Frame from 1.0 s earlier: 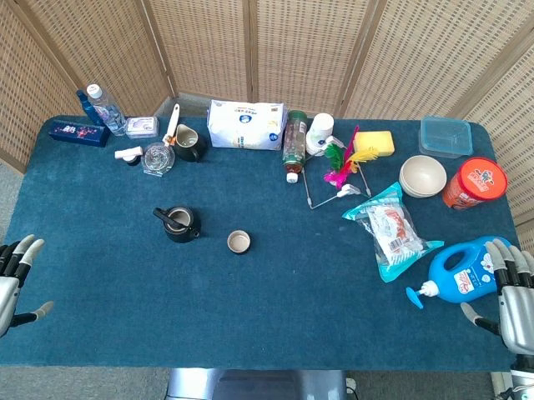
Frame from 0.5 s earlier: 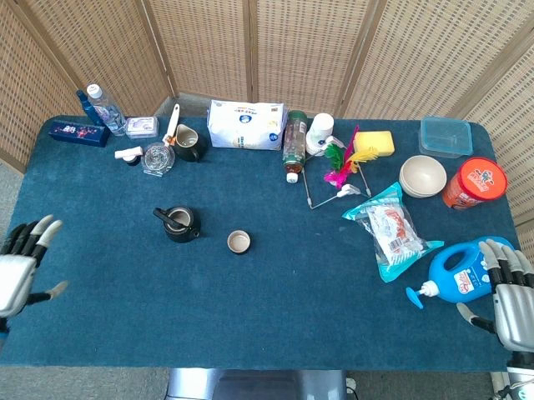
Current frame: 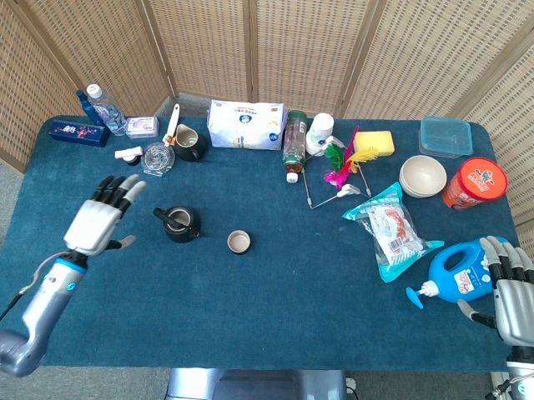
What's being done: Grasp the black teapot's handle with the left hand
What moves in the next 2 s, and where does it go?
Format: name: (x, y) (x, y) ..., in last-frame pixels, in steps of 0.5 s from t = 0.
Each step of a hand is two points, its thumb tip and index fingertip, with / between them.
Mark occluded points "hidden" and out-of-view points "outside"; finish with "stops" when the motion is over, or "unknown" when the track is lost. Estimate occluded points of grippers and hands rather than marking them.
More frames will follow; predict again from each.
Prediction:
left hand: (134, 238)/(144, 183) (181, 228)/(190, 173) (188, 223)/(186, 208) (185, 223)/(185, 207) (192, 222)/(194, 207)

